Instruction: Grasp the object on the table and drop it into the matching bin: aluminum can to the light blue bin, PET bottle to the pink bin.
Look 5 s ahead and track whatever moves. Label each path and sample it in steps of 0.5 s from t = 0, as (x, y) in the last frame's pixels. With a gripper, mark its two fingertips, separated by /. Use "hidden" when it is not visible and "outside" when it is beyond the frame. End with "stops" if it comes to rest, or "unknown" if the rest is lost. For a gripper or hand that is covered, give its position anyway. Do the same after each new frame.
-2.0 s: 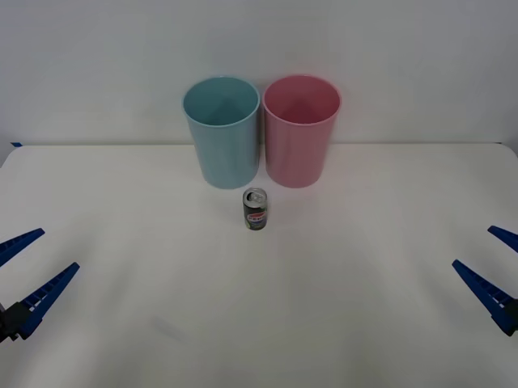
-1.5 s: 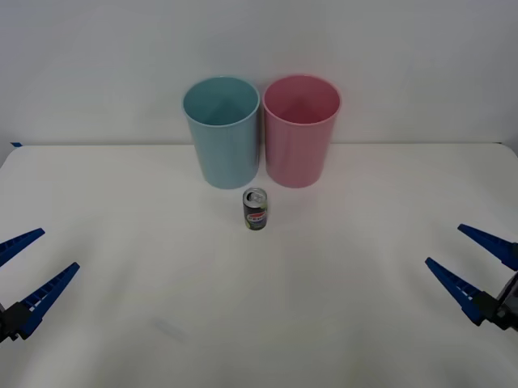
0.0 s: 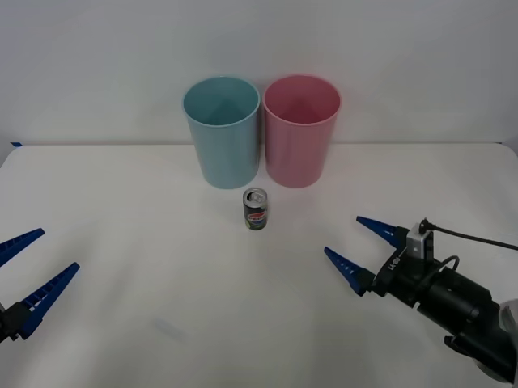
black Pepsi can: (255, 209) (255, 209) (255, 209) (255, 209) (255, 209) (255, 209) (255, 209) (256, 209) (256, 205) (256, 201) (260, 179)
robot's right gripper: (330, 249)/(358, 222) (300, 244)/(330, 217) (275, 235)/(304, 208) (257, 226)/(286, 199) (248, 220)/(277, 193) (244, 223)/(272, 194) (240, 221)/(262, 198) (251, 209)/(253, 207) (243, 206)/(245, 203) (244, 199)/(247, 197) (251, 189)/(253, 187)

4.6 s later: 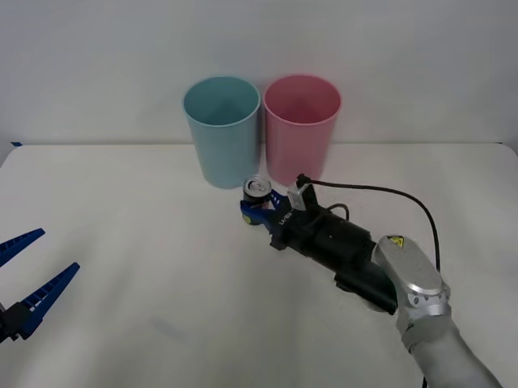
black Pepsi can: (256, 200) (261, 173) (267, 146) (270, 116) (257, 83) (236, 68) (222, 63) (220, 62) (220, 61) hidden hidden
robot's right gripper: (247, 198)/(249, 195) (252, 185)/(254, 183) (258, 155)/(260, 153) (257, 111)/(260, 109) (245, 79)/(248, 77) (226, 65)/(229, 64) (213, 60)/(216, 59) (212, 59)/(215, 58) (203, 63)/(226, 53) (194, 68)/(236, 49) (213, 95)/(254, 67)

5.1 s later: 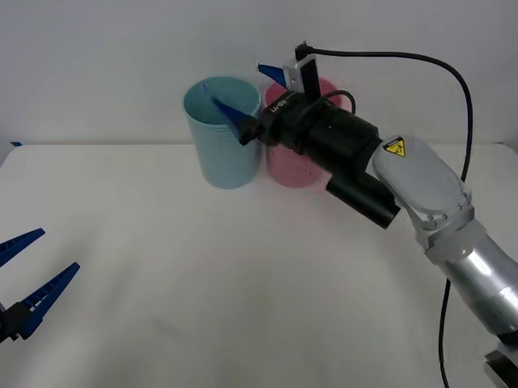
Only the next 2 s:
robot's right gripper: (218, 101)/(259, 72) (259, 151)/(294, 113) (317, 191)/(348, 147) (387, 225)/(417, 181) (434, 251)/(467, 212)

